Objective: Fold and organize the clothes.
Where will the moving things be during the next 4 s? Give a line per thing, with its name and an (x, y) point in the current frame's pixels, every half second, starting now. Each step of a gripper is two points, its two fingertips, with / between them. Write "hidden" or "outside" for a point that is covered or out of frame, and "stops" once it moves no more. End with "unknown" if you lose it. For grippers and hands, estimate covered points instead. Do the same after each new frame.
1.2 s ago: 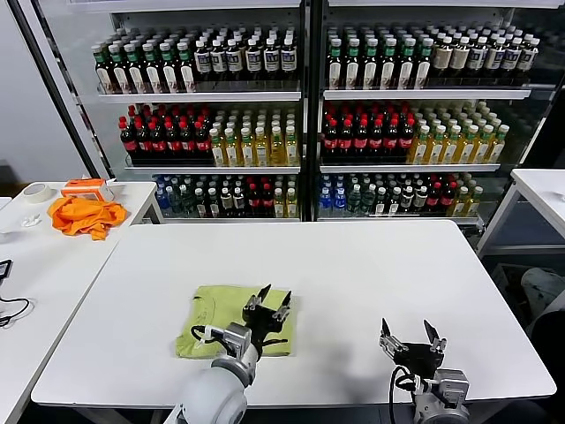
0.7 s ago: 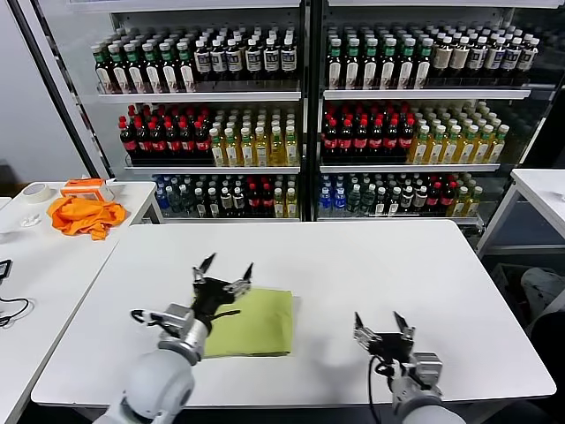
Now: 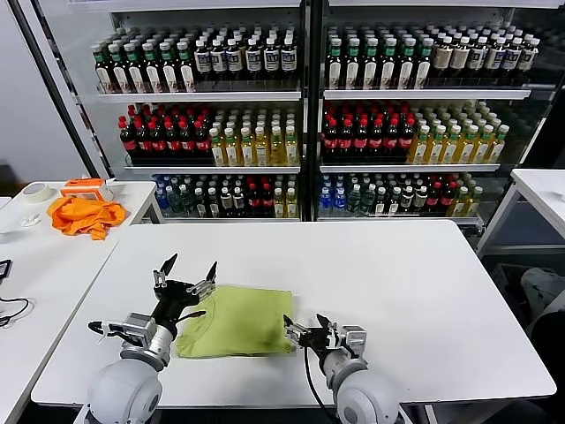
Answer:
folded green t-shirt: (238, 322) (238, 322) (248, 319) (281, 312) (307, 312) stops
robot's left gripper: (179, 254)/(217, 261) (177, 258)/(214, 265) (178, 260)/(215, 267) (179, 260)/(216, 267) (183, 260)/(219, 267) (192, 262)/(228, 269) (193, 256)/(228, 264) (192, 248)/(227, 256) (192, 245)/(227, 253)
robot's right gripper: (316, 318)/(283, 319) (293, 321)/(269, 321) (284, 313)/(279, 313) (322, 292)/(319, 292) (349, 298)/(346, 298) (388, 287)/(367, 287) (437, 261)/(400, 263) (444, 254)/(406, 258) (445, 254)/(408, 258)

